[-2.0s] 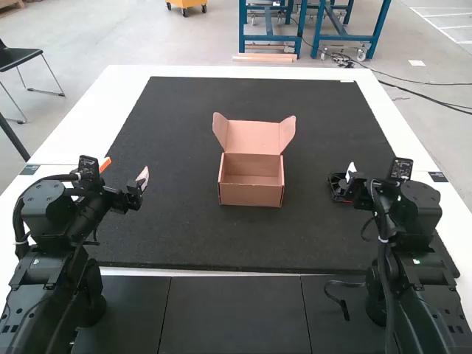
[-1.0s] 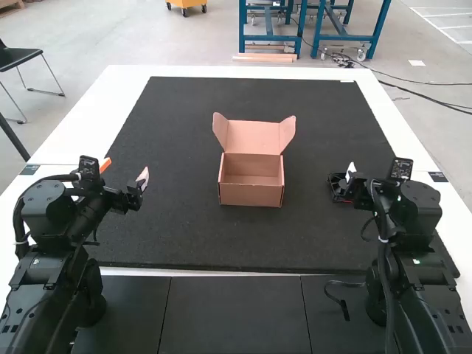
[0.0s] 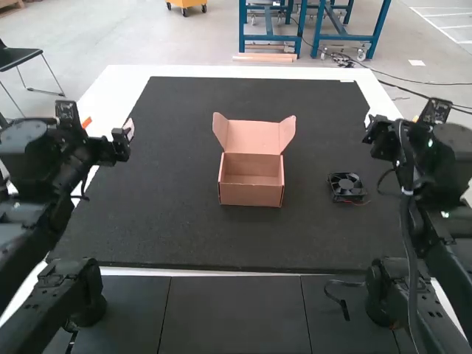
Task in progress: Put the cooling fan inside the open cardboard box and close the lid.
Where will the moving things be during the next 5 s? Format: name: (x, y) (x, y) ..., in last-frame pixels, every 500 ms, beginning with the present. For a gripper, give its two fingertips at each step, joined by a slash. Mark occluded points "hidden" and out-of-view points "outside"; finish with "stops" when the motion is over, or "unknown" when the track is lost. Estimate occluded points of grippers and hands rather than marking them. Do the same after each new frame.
robot's left gripper: (92, 125)/(130, 125) (109, 99)/(144, 99) (172, 117)/(201, 129) (167, 129)/(196, 141) (166, 130)/(195, 142) (166, 133)/(195, 145) stops
robot's right gripper: (374, 113)/(413, 122) (380, 85)/(422, 95) (354, 146)/(391, 151) (353, 172)/(388, 174) (364, 181)/(397, 183) (360, 174)/(390, 176) (366, 172)/(396, 175) (364, 176)/(393, 177) (364, 180)/(393, 182) (360, 186)/(388, 188) (360, 181)/(388, 182)

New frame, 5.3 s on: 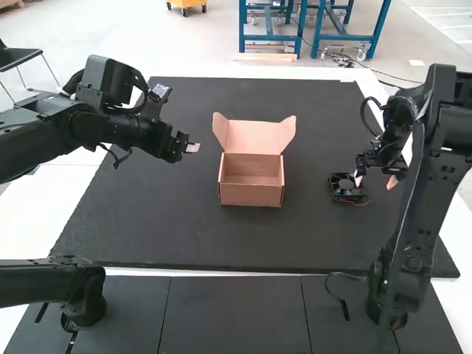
black cooling fan: (347, 187) (347, 187) (349, 187) (351, 181) (344, 171) (309, 176) (280, 178) (261, 178) (252, 176) (251, 171) (251, 166)
robot's left gripper: (166, 135)/(195, 147) (166, 134)/(195, 146) (166, 135)/(194, 147) (165, 136)/(194, 148) (165, 144)/(194, 156) (164, 147)/(193, 159) (164, 146)/(193, 158) (165, 143)/(193, 156) (164, 144)/(192, 156) (161, 143)/(190, 155) (160, 142)/(189, 155)
robot's right gripper: (359, 185)/(387, 186) (362, 190)/(383, 192) (366, 190)/(366, 190) (364, 186)/(364, 186) (368, 175)/(368, 175) (328, 180)/(328, 180) (298, 180)/(298, 180) (282, 187)/(282, 187) (267, 178)/(267, 178) (260, 169)/(260, 169) (264, 169)/(264, 169)

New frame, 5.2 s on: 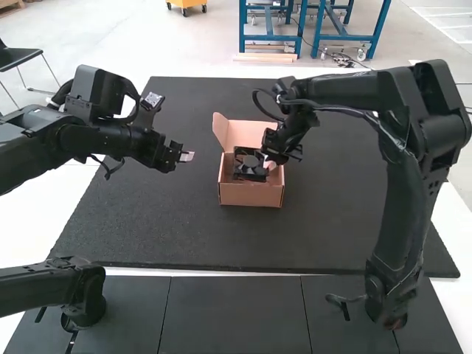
black cooling fan: (251, 164) (253, 170) (253, 174) (253, 180) stops
robot's left gripper: (160, 142)/(189, 155) (160, 143)/(189, 155) (160, 143)/(189, 155) (160, 142)/(189, 154) (163, 139)/(193, 149) (172, 129)/(202, 137) (174, 124)/(204, 132) (165, 121)/(196, 128) (165, 124)/(194, 129) (171, 118)/(200, 125) (183, 117)/(210, 123)
robot's right gripper: (267, 167)/(267, 167) (270, 171)/(270, 171) (270, 176)/(270, 176) (262, 173)/(271, 176) (254, 156)/(275, 160) (269, 127)/(290, 125) (281, 137)/(303, 134) (287, 125)/(309, 121) (287, 126)/(309, 123) (286, 123)/(307, 121) (288, 119)/(310, 117)

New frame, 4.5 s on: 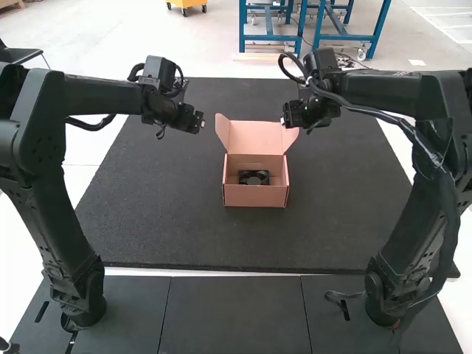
robot's left gripper: (171, 118)/(200, 125) (183, 117)/(210, 123) (192, 118)/(218, 123) (199, 119)/(224, 125) (199, 121)/(224, 126) (198, 122)/(224, 127) (198, 125)/(223, 130) (195, 124)/(221, 129) (196, 127)/(222, 133) (196, 121)/(222, 127) (195, 123)/(221, 129)
robot's right gripper: (286, 123)/(307, 121) (288, 119)/(310, 117) (287, 120)/(306, 119) (291, 121)/(301, 121) (293, 121)/(299, 121) (295, 121)/(297, 121) (293, 122)/(293, 122) (293, 125)/(293, 125) (292, 130)/(292, 130) (294, 140)/(294, 140) (292, 144)/(292, 144)

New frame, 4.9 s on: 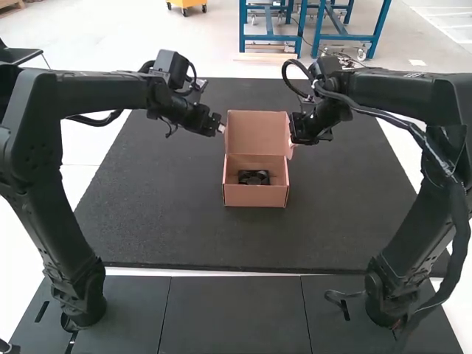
robot's left gripper: (195, 124)/(222, 130) (196, 123)/(223, 129) (196, 129)/(222, 135) (194, 129)/(221, 136) (193, 134)/(220, 140) (191, 143)/(218, 149) (190, 143)/(217, 149) (190, 147)/(217, 153) (197, 144)/(223, 149) (196, 147)/(222, 153) (184, 140)/(213, 145)
robot's right gripper: (292, 144)/(292, 144) (292, 149)/(292, 149) (289, 151)/(289, 151) (289, 158)/(289, 158) (289, 160)/(289, 160) (289, 167)/(289, 167) (288, 169)/(288, 169) (287, 169)/(287, 169) (287, 169)/(287, 169) (287, 172)/(287, 172) (287, 174)/(287, 174)

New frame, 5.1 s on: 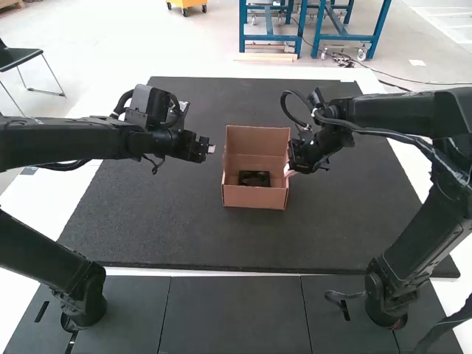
brown cardboard box: (255, 167) (255, 169) (258, 170) (258, 170) (258, 170) (258, 170) (258, 173) (258, 178) (258, 181) stops
robot's left gripper: (182, 143)/(211, 148) (188, 150)/(216, 156) (186, 154)/(215, 160) (177, 121)/(207, 125) (193, 114)/(222, 119) (208, 118)/(237, 124) (208, 129)/(237, 136) (207, 139)/(235, 146) (206, 155)/(233, 163) (212, 167)/(238, 177) (213, 171)/(239, 181)
robot's right gripper: (287, 174)/(287, 174) (286, 177)/(286, 177) (277, 181)/(292, 182) (279, 154)/(302, 155) (292, 138)/(316, 137) (295, 143)/(321, 140) stops

